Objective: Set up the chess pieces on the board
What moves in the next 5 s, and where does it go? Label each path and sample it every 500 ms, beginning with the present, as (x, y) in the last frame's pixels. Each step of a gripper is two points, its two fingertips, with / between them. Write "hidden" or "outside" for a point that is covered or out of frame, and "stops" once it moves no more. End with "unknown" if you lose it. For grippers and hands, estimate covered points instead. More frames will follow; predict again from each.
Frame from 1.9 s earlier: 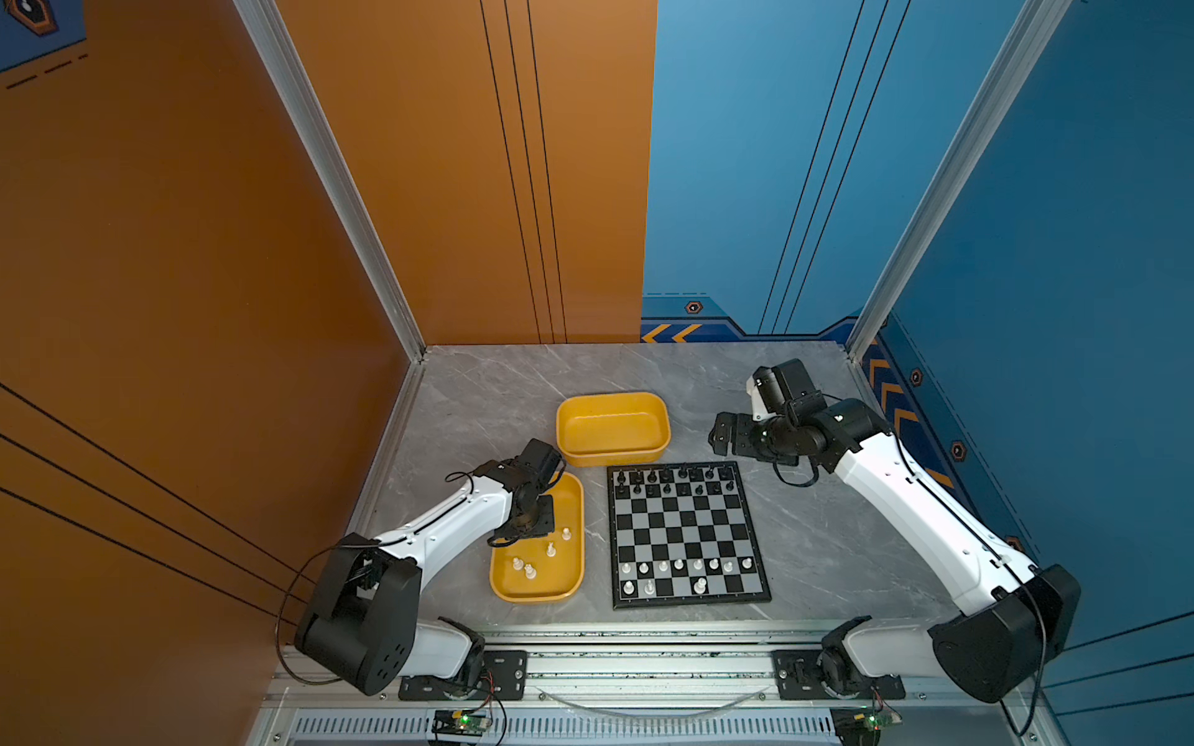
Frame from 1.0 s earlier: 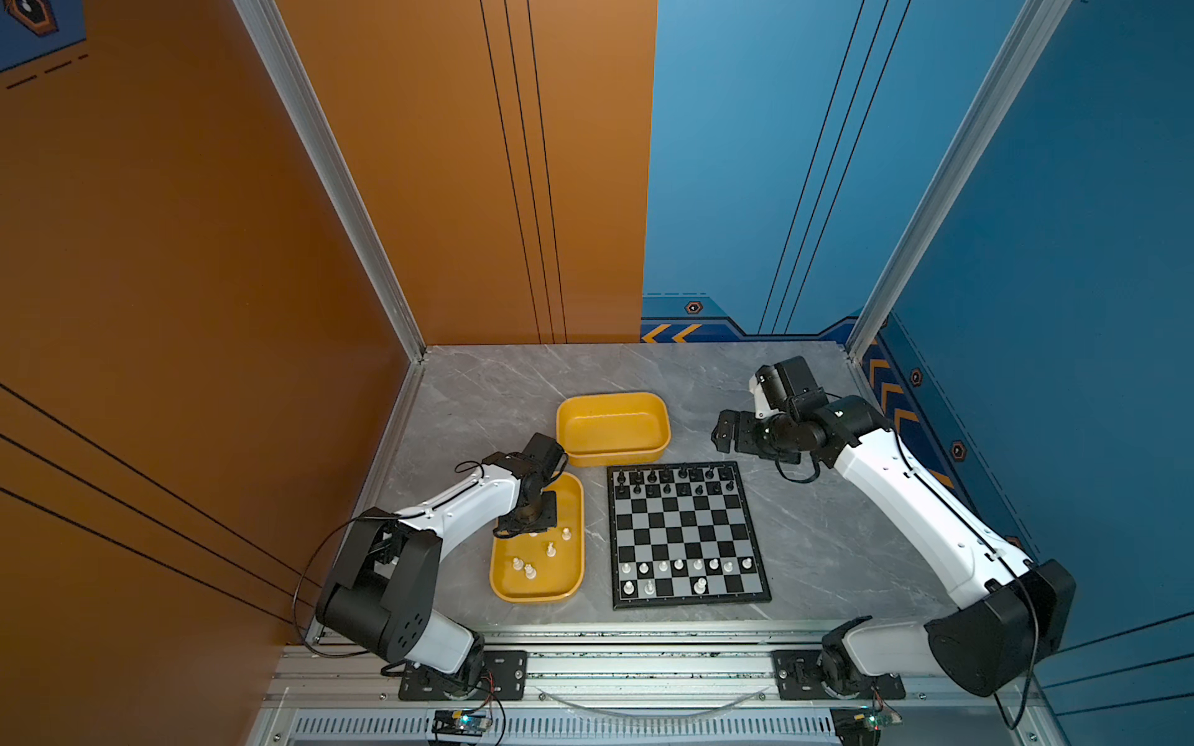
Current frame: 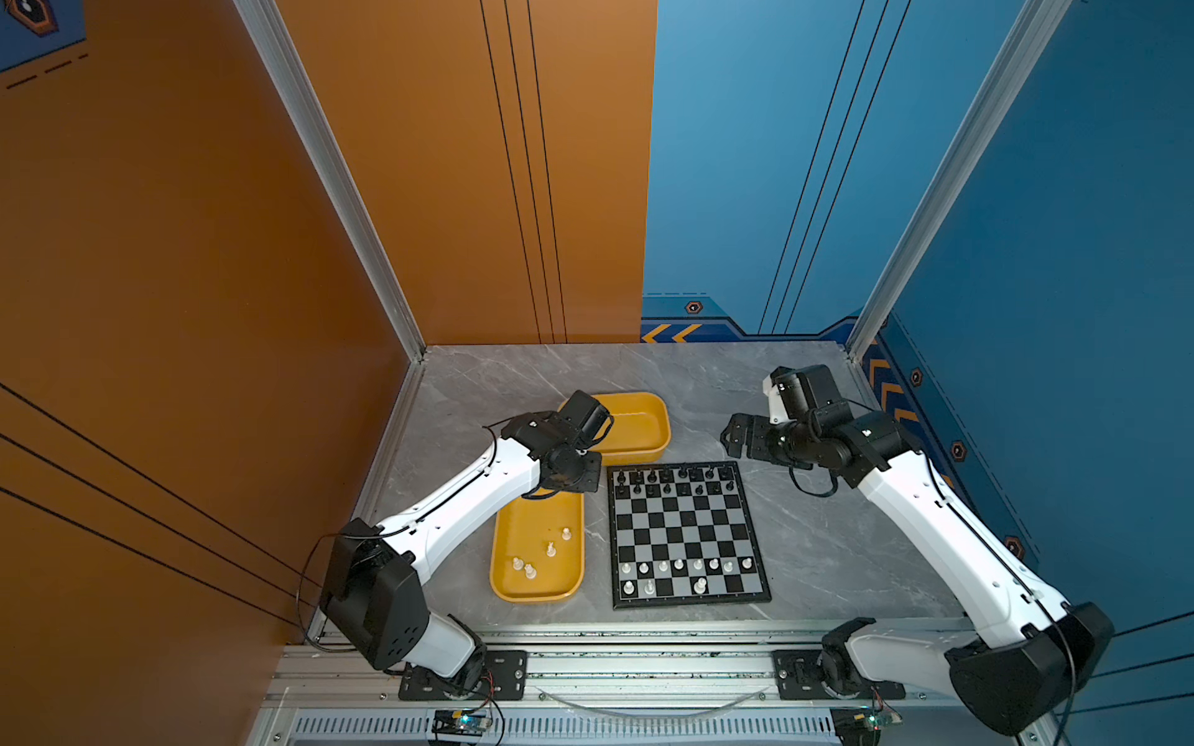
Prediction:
robot's left gripper: (579, 480)/(582, 480) (672, 493)/(675, 495) (718, 548)/(721, 551) (728, 570)/(730, 573) (727, 573)/(729, 576) (722, 577)/(725, 580) (719, 580)/(722, 583) (718, 579)/(723, 585) (726, 568)/(737, 579) (701, 509)/(719, 521) (545, 486)/(569, 484)
robot's right gripper: (722, 438)/(770, 447) (791, 475)/(845, 494) (816, 501)/(872, 526) (810, 509)/(865, 535) (808, 511)/(862, 536) (807, 511)/(862, 536) (807, 511)/(862, 536) (807, 512)/(862, 536) (808, 509)/(863, 533) (803, 493)/(858, 517) (706, 458)/(736, 457)

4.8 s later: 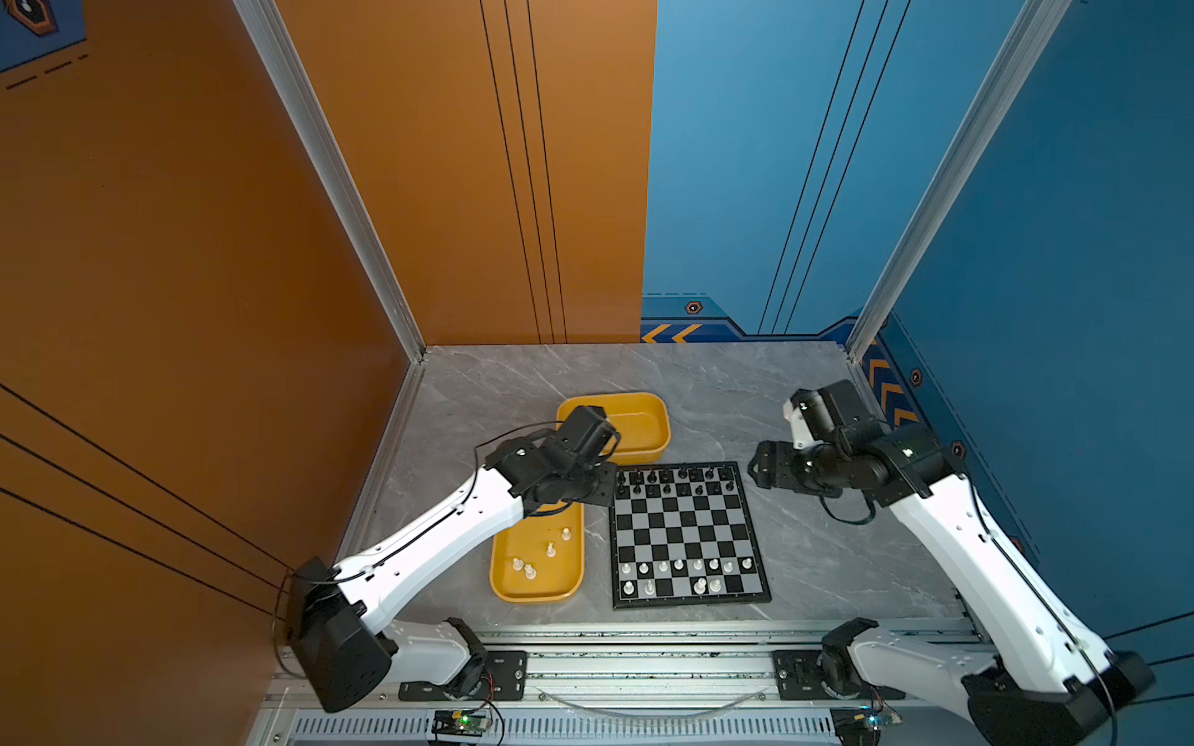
robot's left gripper: (596, 483)/(617, 486) (503, 504)/(527, 496) (471, 521)/(494, 509) stops
robot's right gripper: (750, 469)/(793, 476) (621, 467)/(640, 461) (562, 503)/(579, 493) (561, 521)/(575, 511) (555, 523)/(568, 514) (560, 530)/(572, 521) (564, 535)/(575, 526) (571, 535)/(582, 526) stops

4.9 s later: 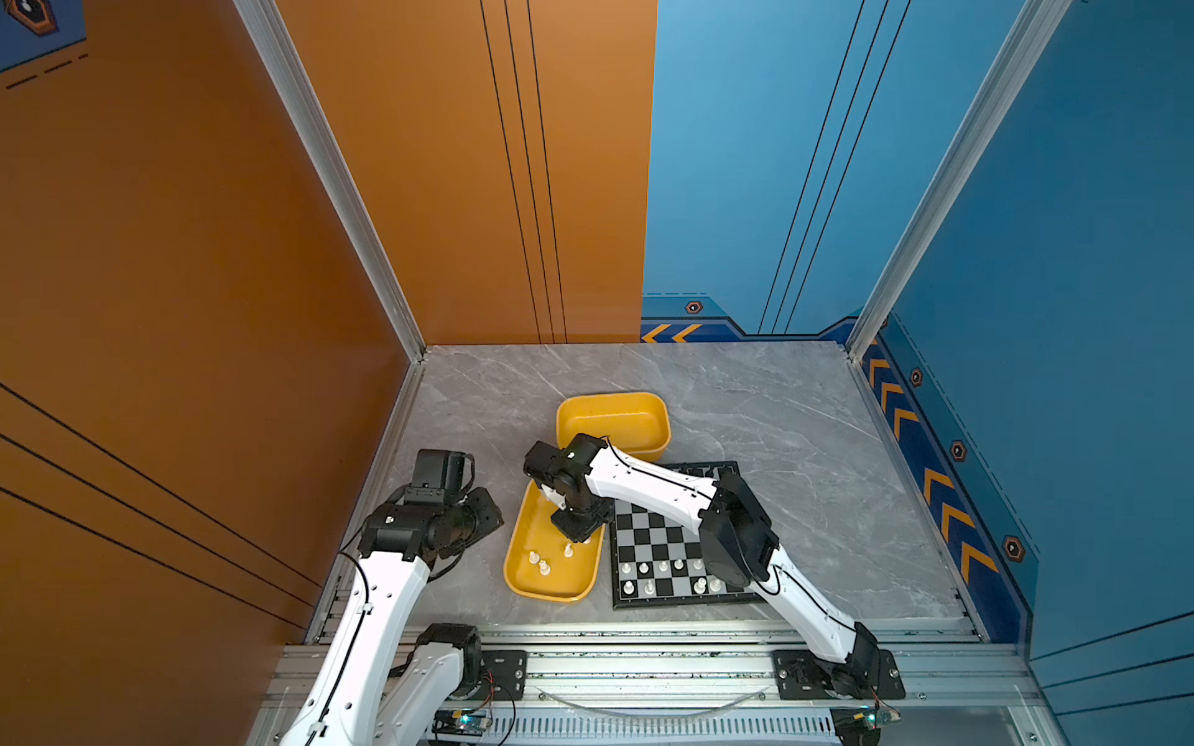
robot's left gripper: (477, 527)/(499, 513) (478, 523)/(500, 508) (478, 521)/(500, 506) (479, 520)/(501, 506) (481, 518)/(502, 504) (487, 508)/(507, 495) (520, 489)/(540, 481) (542, 473)/(564, 467) (561, 475)/(583, 472) stops
robot's right gripper: (579, 539)/(589, 530) (581, 537)/(589, 530) (585, 537)/(591, 532) (587, 533)/(591, 530) (591, 511)/(595, 508) (614, 474)/(619, 471) (676, 502)/(681, 499) (727, 537)/(732, 535) (755, 565)/(760, 564) (751, 573)/(757, 572) (753, 576)/(758, 576)

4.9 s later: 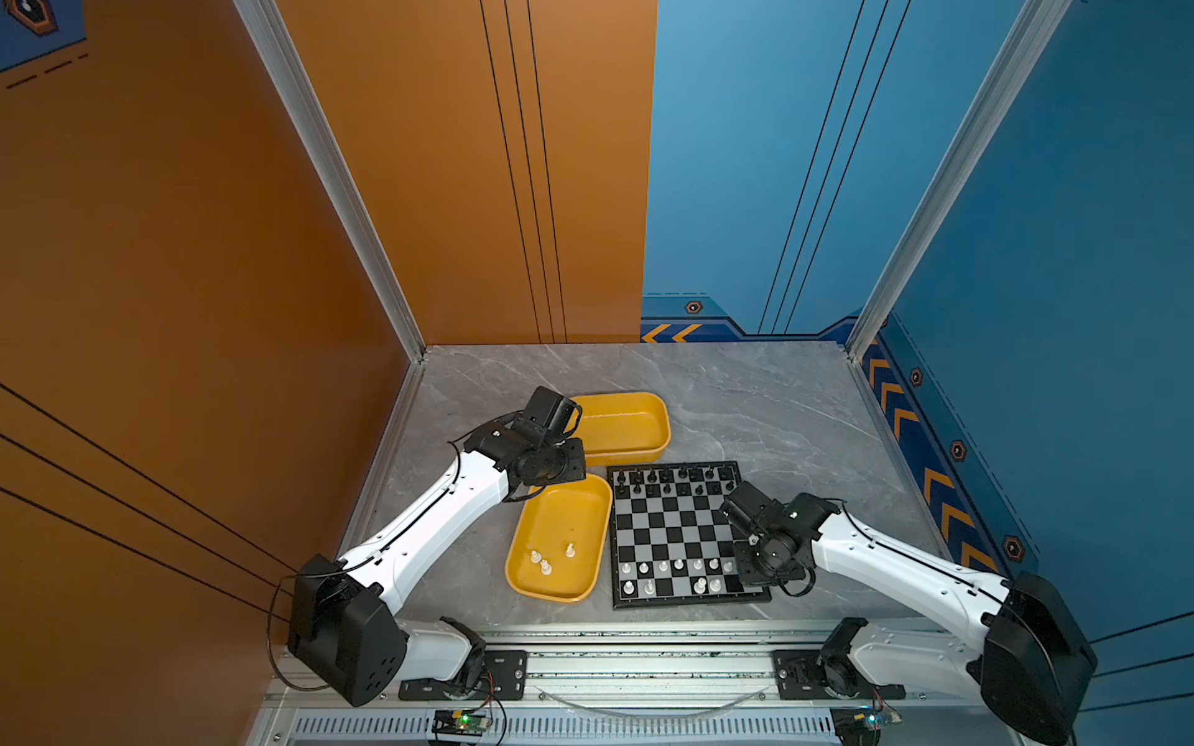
robot's left gripper: (563, 469)/(585, 465) (563, 469)/(585, 465) (563, 469)/(585, 465) (556, 473)/(579, 469) (507, 524)/(534, 515) (484, 543)/(511, 529) (485, 540)/(512, 526) (492, 534)/(520, 524) stops
robot's right gripper: (752, 576)/(758, 575) (749, 577)/(756, 577) (745, 579)/(761, 579) (737, 556)/(762, 556) (671, 493)/(690, 490) (588, 514)/(608, 508) (562, 530)/(581, 524) (561, 543)/(578, 538) (565, 546)/(578, 543) stops

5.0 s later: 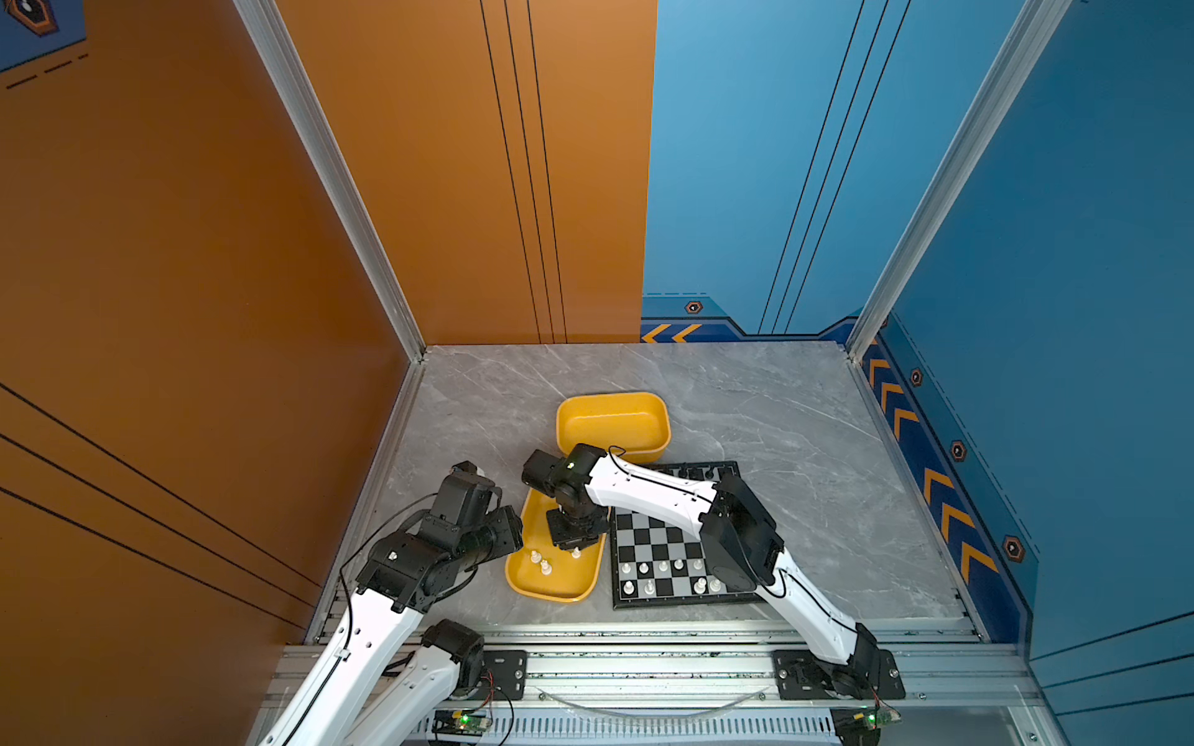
white chess piece: (576, 552) (576, 554) (580, 530) (593, 506) (633, 499) (692, 524) (736, 563) (743, 586) stops
robot's left gripper: (494, 534)/(521, 525) (494, 534)/(521, 525) (489, 533)/(516, 522) (491, 526)/(518, 514) (500, 514)/(526, 503) (532, 500)/(558, 494) (549, 498)/(574, 494) stops
robot's right gripper: (570, 549)/(580, 547) (575, 549)/(579, 548) (578, 525)/(581, 525) (591, 501)/(595, 500) (622, 490)/(625, 490) (701, 520)/(704, 519) (740, 559)/(744, 558) (744, 579)/(748, 579) (734, 576)/(737, 576) stops

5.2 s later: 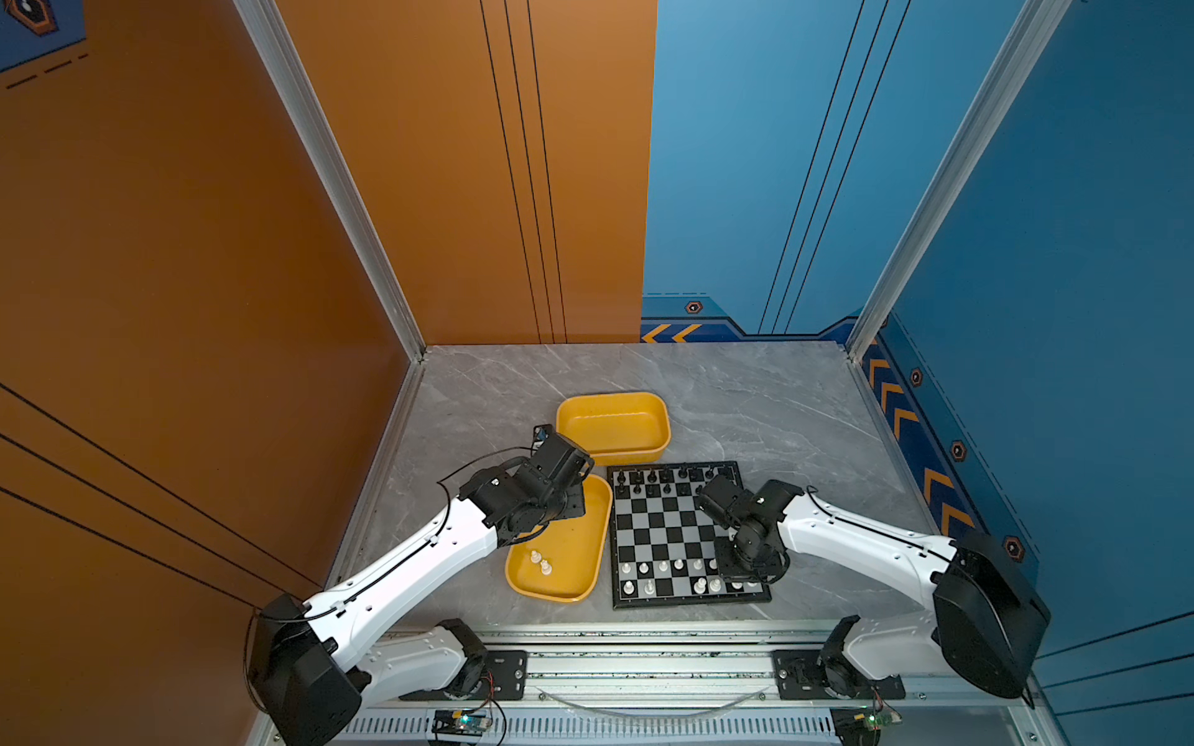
robot's left gripper: (554, 497)/(579, 493) (553, 495)/(578, 491) (551, 494)/(576, 490) (521, 536)/(547, 531) (472, 538)/(497, 520) (473, 547)/(489, 524) (466, 536)/(482, 513) stops
robot's right gripper: (734, 578)/(741, 578) (730, 579)/(739, 579) (717, 559)/(735, 559) (688, 501)/(709, 501) (600, 510)/(614, 504) (551, 546)/(566, 535) (541, 559)/(555, 548) stops

